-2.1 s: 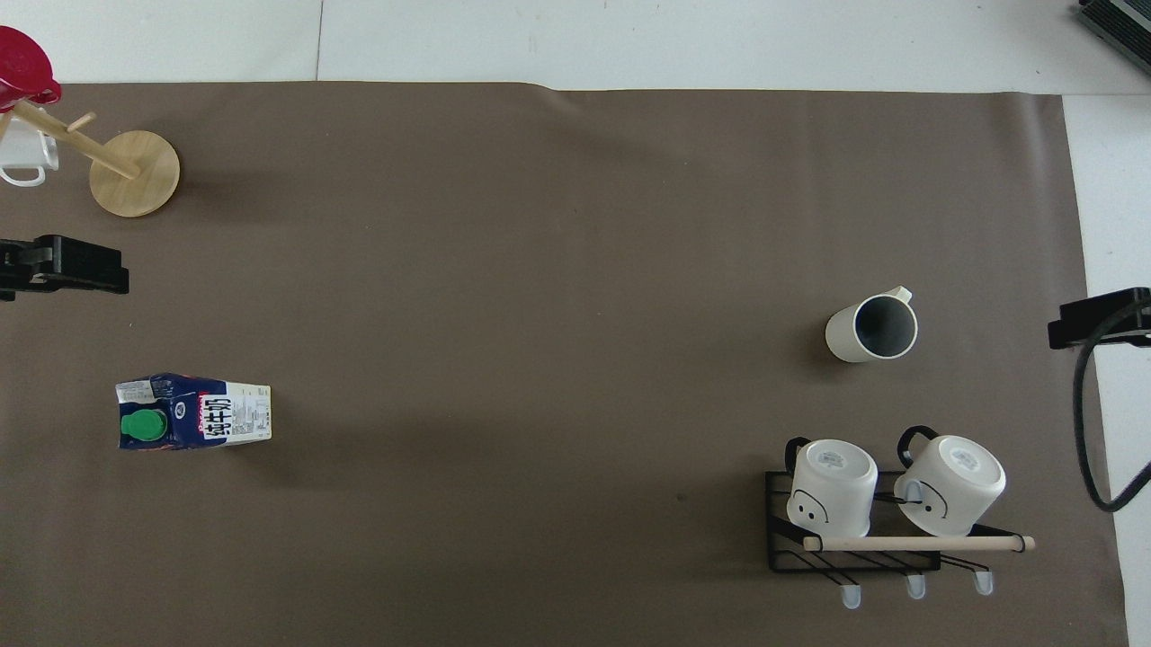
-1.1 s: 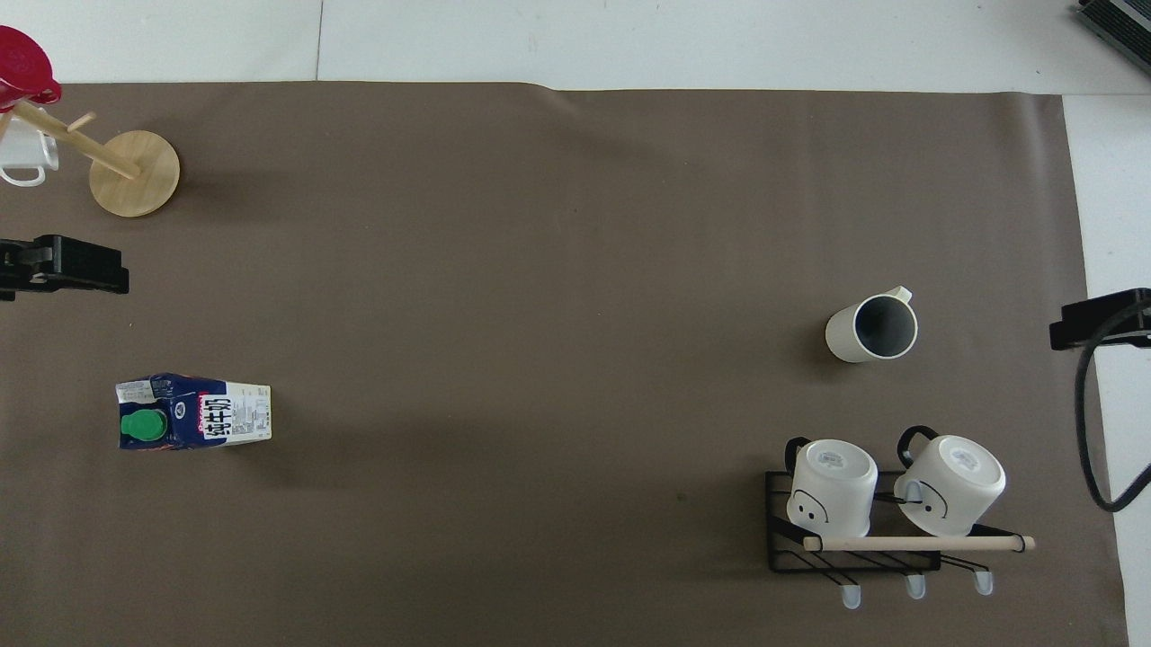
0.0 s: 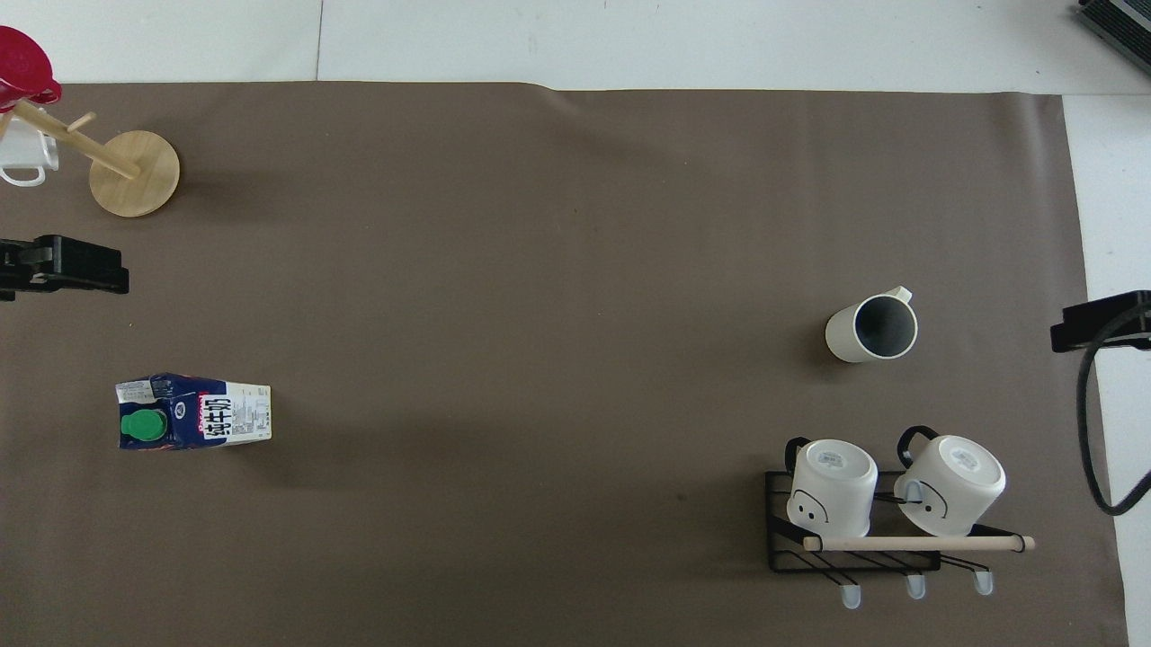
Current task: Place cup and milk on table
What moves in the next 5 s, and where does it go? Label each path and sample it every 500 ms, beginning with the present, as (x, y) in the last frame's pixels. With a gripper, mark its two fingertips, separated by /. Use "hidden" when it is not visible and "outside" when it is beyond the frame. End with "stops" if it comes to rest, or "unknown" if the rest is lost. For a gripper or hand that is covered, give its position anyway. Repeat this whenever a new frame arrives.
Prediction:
robot's left gripper: (115, 279)/(8, 287) (115, 279)/(8, 287) (115, 279)/(8, 287) (116, 279)/(8, 287) (116, 279)/(8, 287) (115, 279)/(8, 287) (112, 284)/(4, 291) (115, 311)/(11, 317) (131, 347)/(36, 349) (167, 377)/(79, 379) (182, 406)/(96, 408)
robot's right gripper: outside/(1062, 337) outside/(1065, 340) outside/(1065, 358) (1149, 357)/(1043, 354) (1042, 333)/(952, 333) (943, 309)/(867, 314) (904, 315)/(834, 321) (882, 324)/(817, 330) (883, 324)/(818, 330) (872, 326)/(825, 327) (847, 327)/(845, 327)

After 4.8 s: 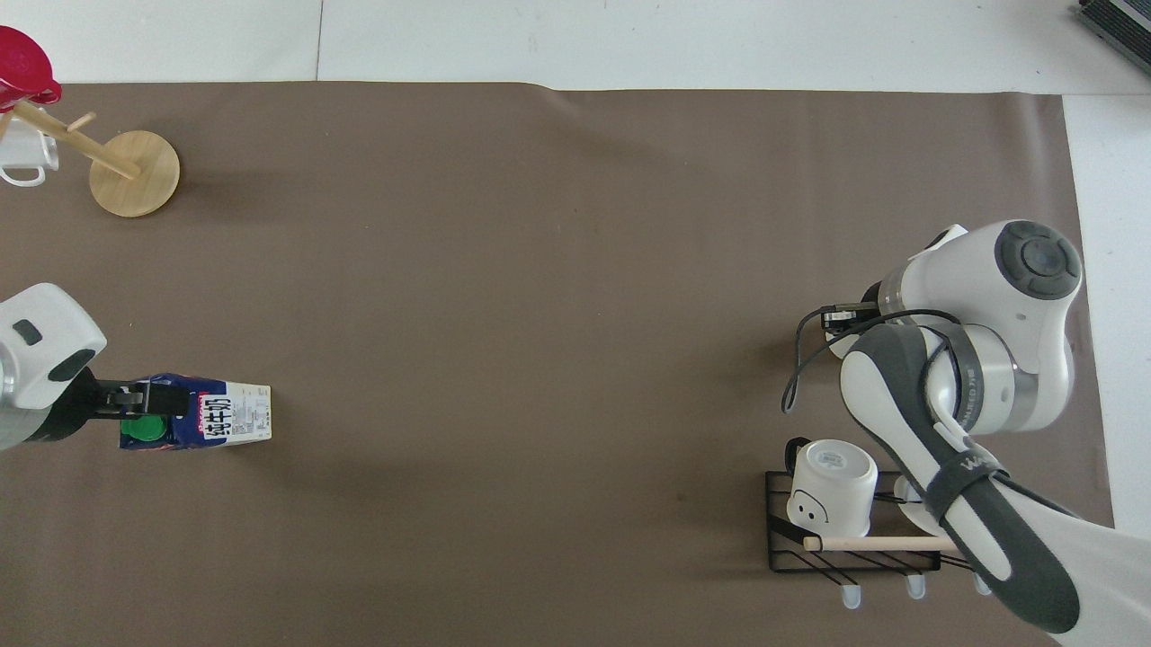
white cup with dark interior: (872, 327) (872, 327) (839, 312) (793, 311) hidden hidden hidden hidden hidden hidden hidden
blue milk carton with green cap: (194, 412) (194, 412) (194, 412) (194, 412) (194, 412) (194, 412) (192, 410) (185, 399) (193, 385) (216, 380) (235, 378)
robot's left gripper: (180, 402)/(94, 403) (193, 410)/(111, 408) (194, 405)/(112, 400) (191, 409)/(111, 402) (192, 409)/(113, 402) (189, 407)/(127, 402) (182, 406)/(139, 402) (172, 395)/(133, 393) (173, 378)/(135, 377) (208, 375)/(169, 376) (220, 371)/(181, 374)
robot's right gripper: (853, 327)/(838, 327) (847, 326)/(845, 326) (817, 305)/(815, 305) (747, 311)/(744, 310) (680, 336)/(678, 335) (613, 364)/(610, 363) (588, 368)/(586, 367) (580, 376)/(577, 375) (579, 375)/(576, 374) (581, 376)/(573, 374) (603, 380)/(549, 364)

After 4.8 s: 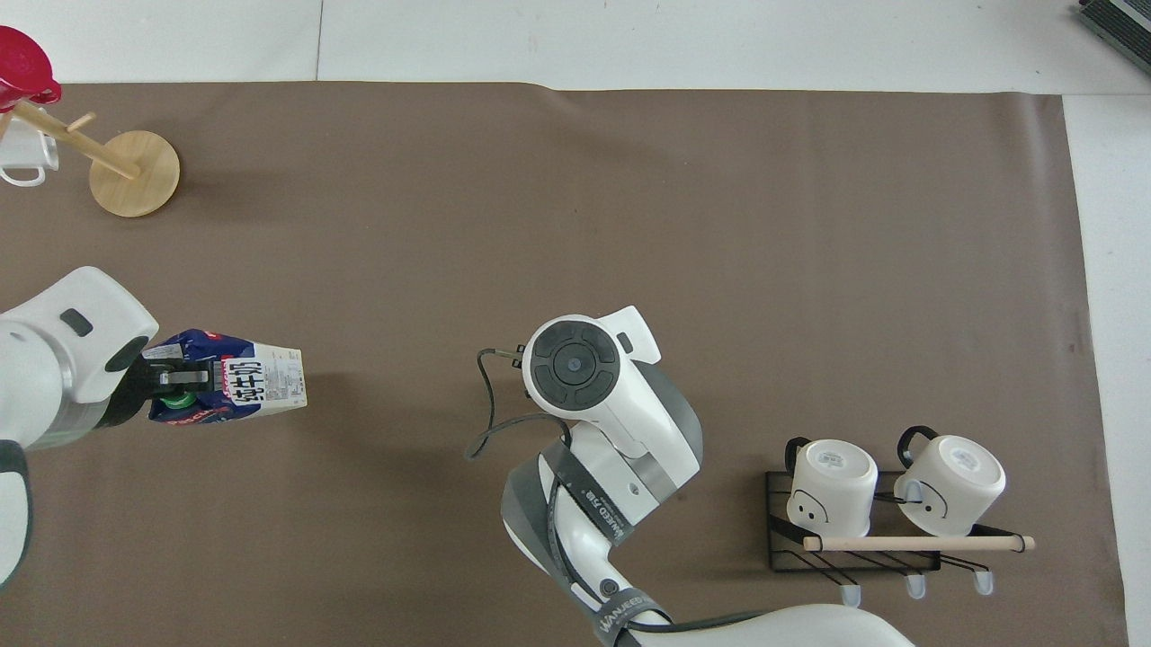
blue milk carton with green cap: (225, 377) (254, 378) (285, 379) (349, 380) (425, 389) (459, 380) (478, 376) stops
robot's left gripper: (212, 372)/(172, 374) (239, 371)/(200, 376) (273, 373)/(234, 378) (345, 369)/(307, 377) (420, 380)/(383, 386) (454, 369)/(418, 375) (490, 367)/(456, 373) stops
robot's right gripper: (596, 380)/(559, 369) (614, 368)/(549, 347) (700, 351)/(625, 334) (812, 336)/(731, 325) (986, 330)/(897, 323) (1089, 320)/(991, 308) outside/(1064, 317) outside/(1071, 326) outside/(1063, 322) stops

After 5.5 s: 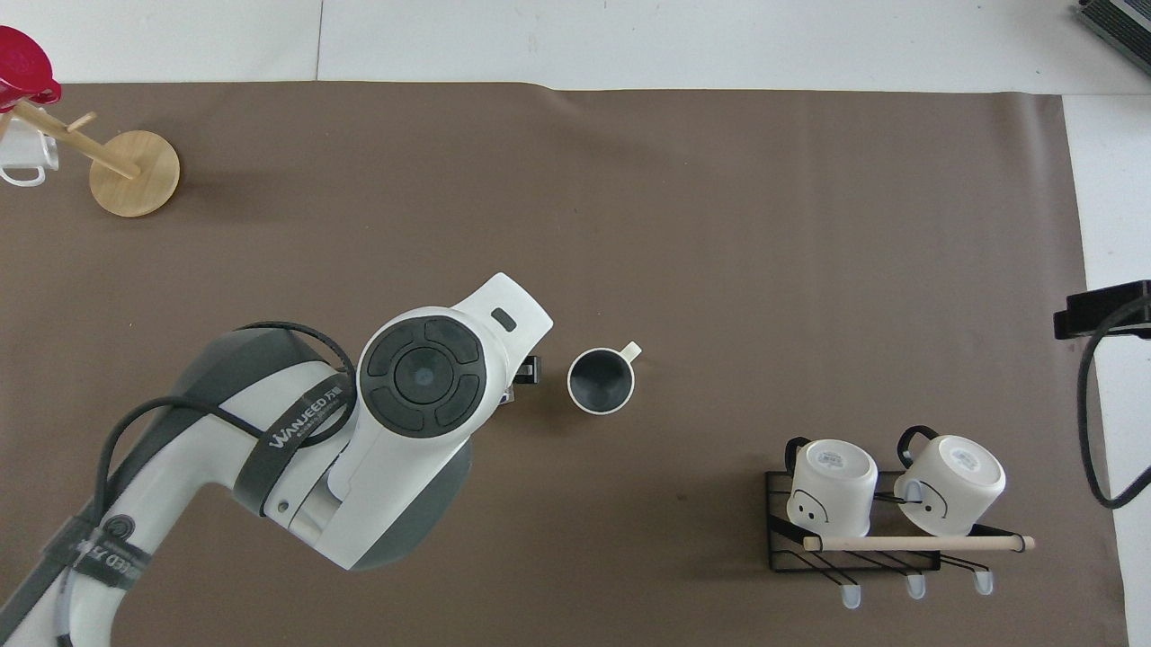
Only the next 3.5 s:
robot's left gripper: (508, 365)/(430, 367) (478, 354)/(394, 356) (381, 336)/(287, 333) (279, 325)/(180, 327) (215, 328)/(113, 326) (205, 328)/(102, 325) (152, 322)/(45, 324) (151, 329)/(45, 328)

